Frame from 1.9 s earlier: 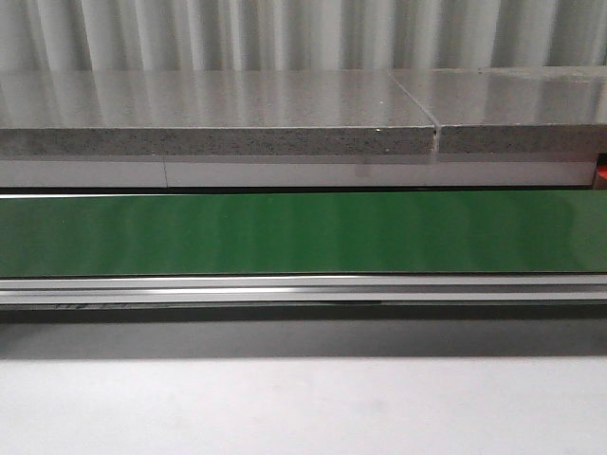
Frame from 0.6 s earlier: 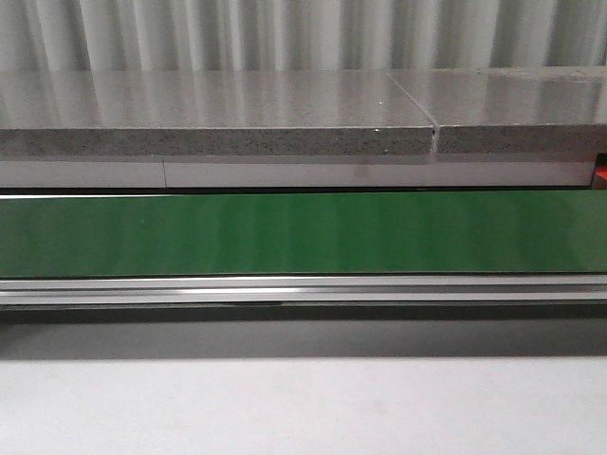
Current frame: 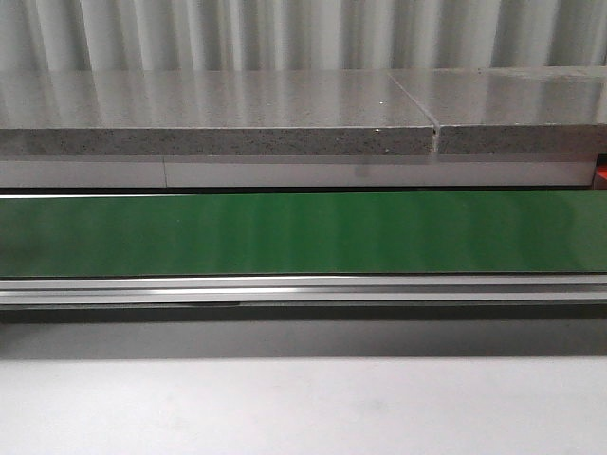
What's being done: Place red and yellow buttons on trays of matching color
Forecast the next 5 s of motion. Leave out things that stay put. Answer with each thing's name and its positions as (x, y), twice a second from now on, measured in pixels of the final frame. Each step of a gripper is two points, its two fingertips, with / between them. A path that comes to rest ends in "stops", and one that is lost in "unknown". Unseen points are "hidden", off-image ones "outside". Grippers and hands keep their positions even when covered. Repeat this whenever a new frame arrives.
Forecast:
red mushroom push button: hidden hidden hidden (9, 197) (40, 197) (70, 196) (108, 196) (145, 195) (179, 195) (215, 194) (250, 194)

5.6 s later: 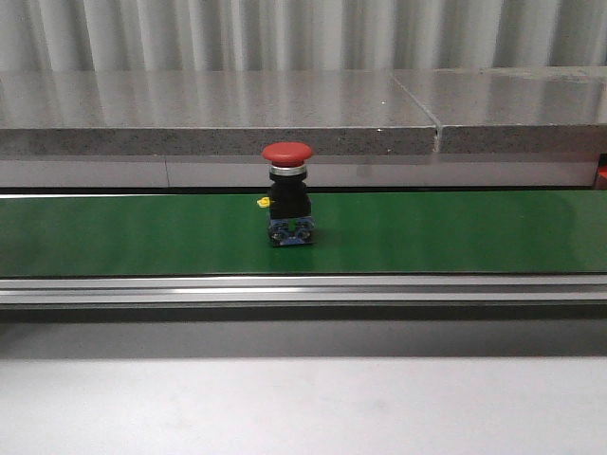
red mushroom push button: (289, 194) (322, 194) (356, 193) (393, 193) (428, 193) (464, 192) (500, 192) (535, 192) (566, 190) (590, 188) hidden
yellow mushroom push button: hidden hidden (0, 207) (11, 203) (38, 202) (73, 202) (108, 201) (144, 201) (179, 201) (212, 200) (247, 200)
black robot gripper: outside outside outside outside outside outside outside outside (543, 143)/(605, 140) (560, 165)/(605, 162) outside

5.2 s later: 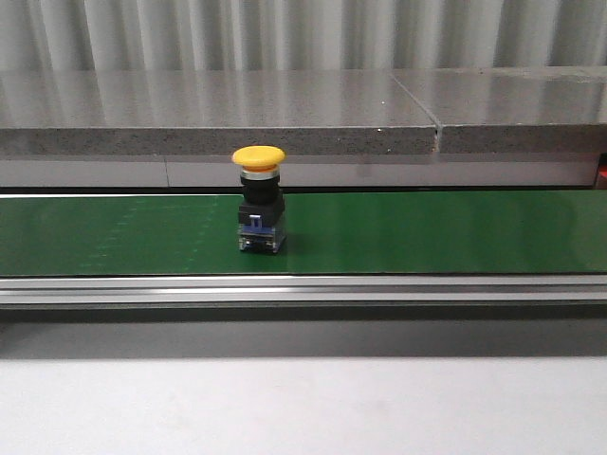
yellow mushroom push button: (261, 200) (294, 199) (327, 199) (362, 198) (398, 198) (433, 198) (472, 197) (508, 197) (536, 193) (562, 188) hidden
black robot gripper: outside outside outside outside outside outside outside (512, 201)/(581, 193) (515, 190)/(581, 183) (519, 177)/(580, 171) outside

